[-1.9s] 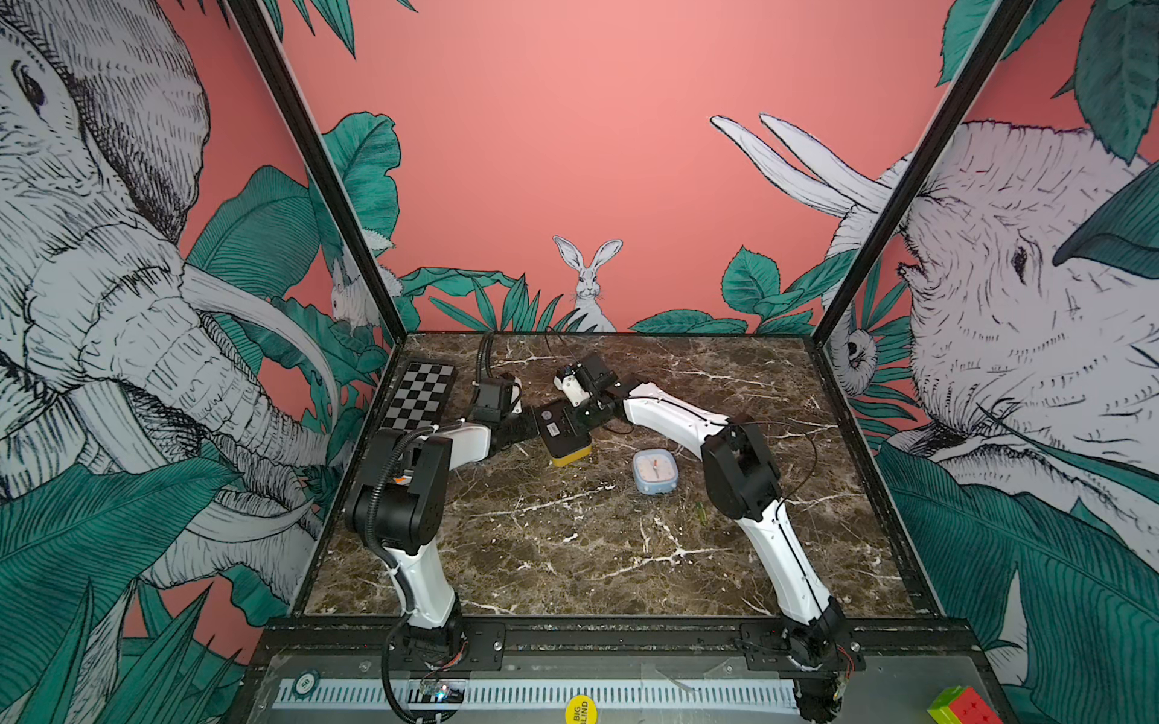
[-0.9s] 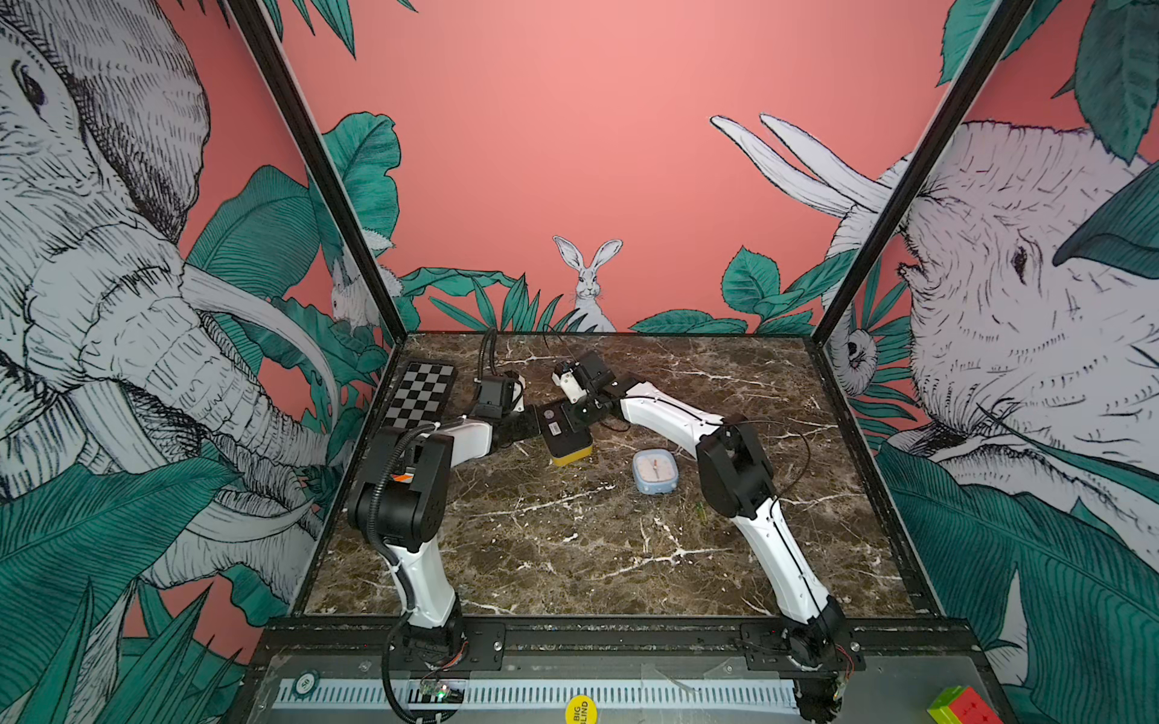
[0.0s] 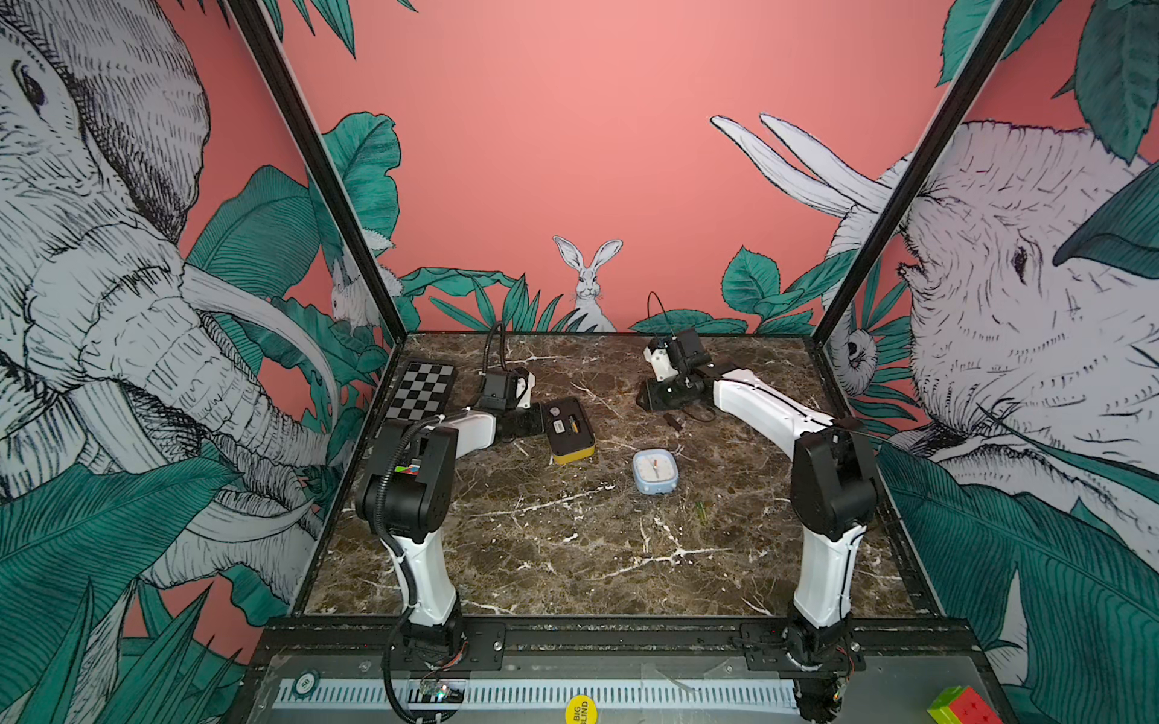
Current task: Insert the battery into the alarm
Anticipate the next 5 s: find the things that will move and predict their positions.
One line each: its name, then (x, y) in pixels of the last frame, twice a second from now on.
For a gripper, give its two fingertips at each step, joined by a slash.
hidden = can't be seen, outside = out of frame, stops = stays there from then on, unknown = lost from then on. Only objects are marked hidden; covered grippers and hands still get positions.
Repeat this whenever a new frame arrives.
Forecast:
small black battery: (672, 422) (672, 422) (672, 422) (672, 422) (672, 422) (643, 395) (615, 371) (601, 370) (602, 376) (606, 376) (611, 376)
robot's left gripper: (543, 423)/(555, 420) (550, 426)/(564, 425) (549, 428)/(565, 426) (546, 428)/(563, 426) (543, 426)/(561, 425) (550, 397)/(574, 398) (581, 389)/(598, 392) (592, 385)/(603, 388) (597, 379)/(601, 380) stops
robot's right gripper: (634, 401)/(650, 400) (674, 457)/(691, 455) (662, 422)/(672, 418) (667, 423)/(673, 420) (667, 423)/(668, 423) (643, 399)/(644, 399) (614, 360)/(615, 360) (601, 363)/(601, 364) (601, 366)/(601, 367) (599, 364)/(599, 365) (600, 363)/(602, 375)

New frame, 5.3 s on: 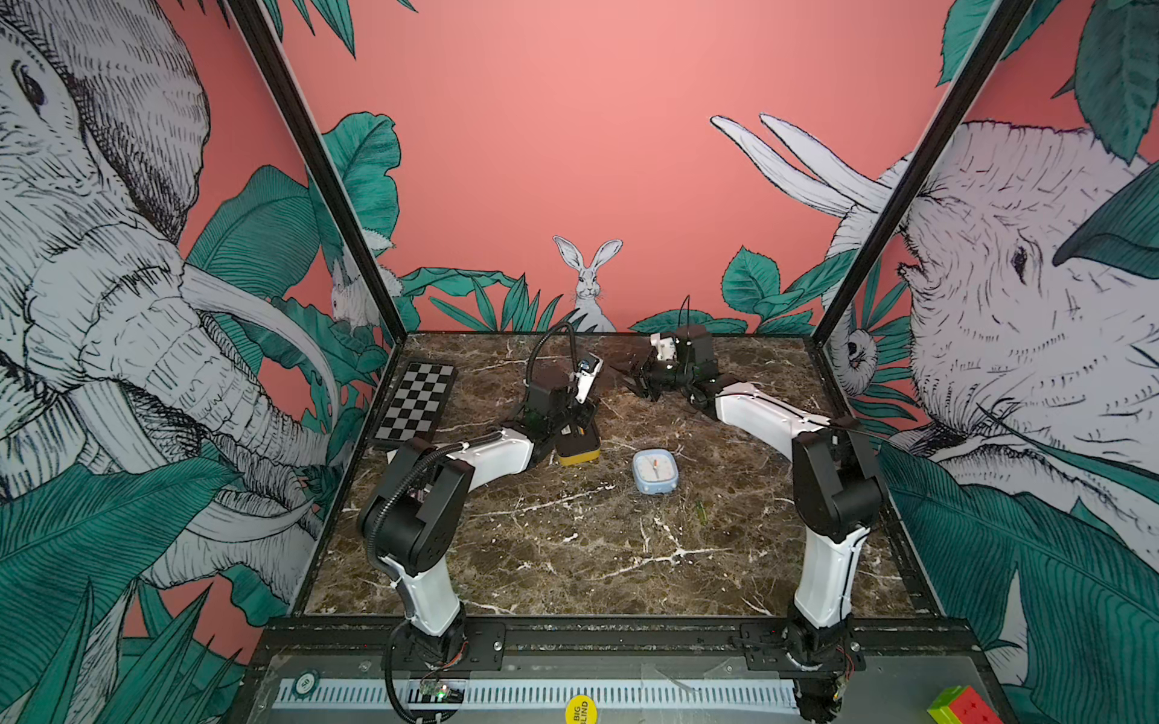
small black battery: (614, 376) (623, 380) (622, 380) (618, 383) (608, 388) (599, 393) (611, 414) (618, 428) stops
robot's left gripper: (595, 386)/(595, 387) (603, 394)/(604, 394) (602, 390)/(603, 390) (602, 390)/(603, 390) (601, 390)/(602, 391) (563, 392)/(583, 405) (542, 399)/(563, 410) (542, 407)/(563, 417) stops
robot's right gripper: (609, 365)/(615, 376) (615, 379)/(621, 389) (612, 376)/(617, 386) (608, 378)/(611, 385) (607, 381)/(608, 383) (597, 383)/(598, 385) (617, 404)/(618, 405) (616, 425)/(618, 427) (622, 423)/(630, 425) stops

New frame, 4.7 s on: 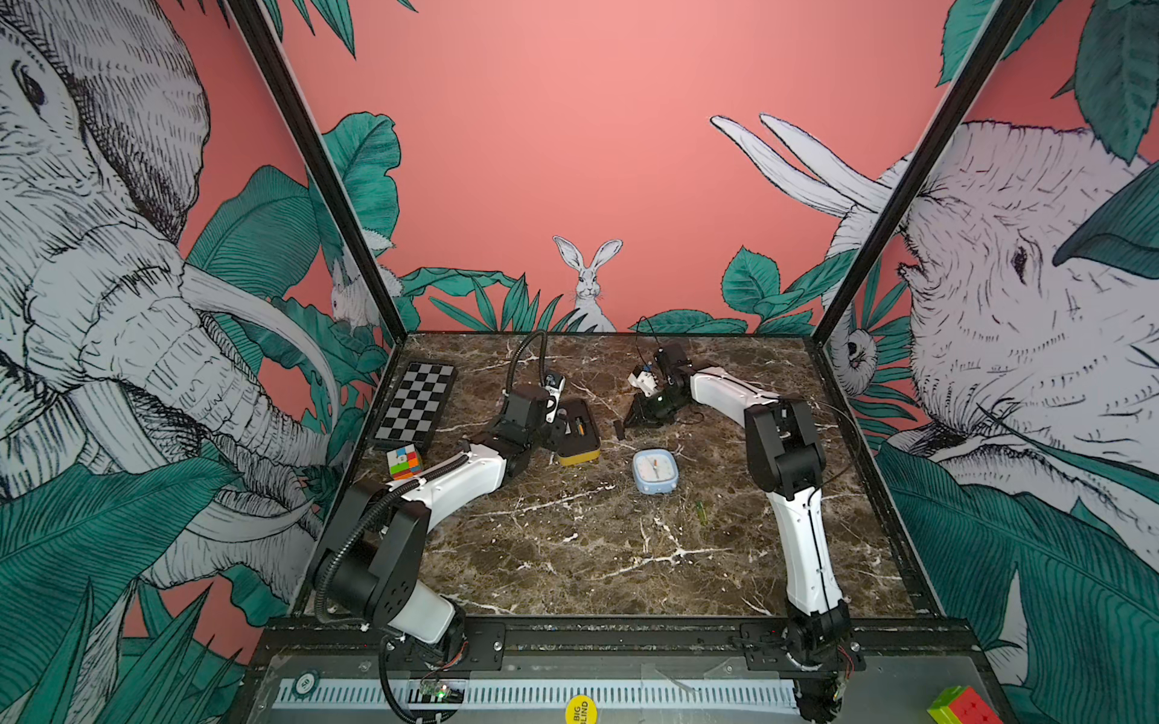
small black battery: (619, 429) (619, 429) (618, 429) (616, 429) (615, 429) (614, 424) (615, 416) (616, 413) (609, 412) stops
robot's left gripper: (543, 411)/(563, 418) (543, 413)/(562, 420) (542, 415)/(562, 421) (542, 415)/(562, 421) (543, 416)/(562, 423) (528, 418)/(550, 420) (538, 425)/(557, 422) (542, 418)/(563, 416) (556, 429)/(574, 427) (566, 436)/(582, 434) (562, 438)/(577, 436)
robot's right gripper: (624, 426)/(629, 426) (622, 428)/(627, 429) (621, 430)/(625, 430) (620, 429)/(623, 430) (618, 430)/(619, 430) (620, 431)/(621, 431) (618, 411)/(619, 411) (621, 411)/(622, 411) (606, 418)/(608, 418) stops

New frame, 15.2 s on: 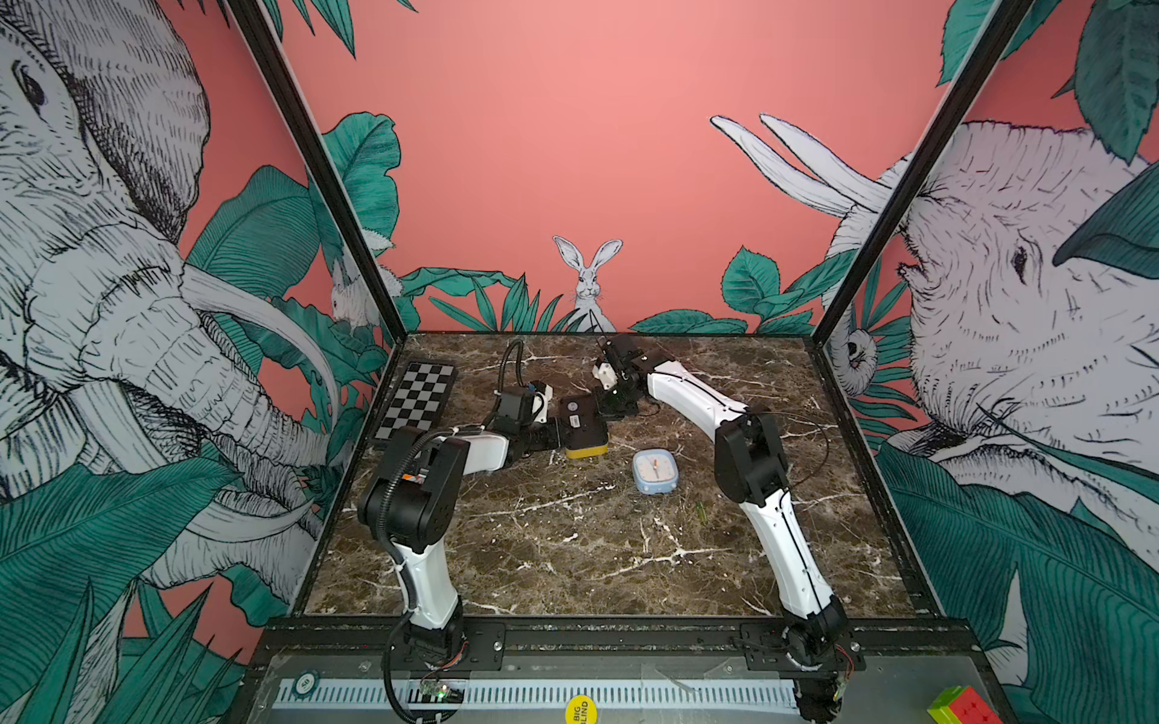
robot's left gripper: (563, 433)/(574, 432) (564, 433)/(574, 431) (564, 433)/(574, 431) (563, 433)/(573, 432) (561, 434)/(572, 432) (553, 427)/(574, 425) (542, 422)/(568, 411) (559, 415)/(572, 405) (563, 409)/(572, 400) (562, 412)/(569, 403) (545, 410)/(556, 400)

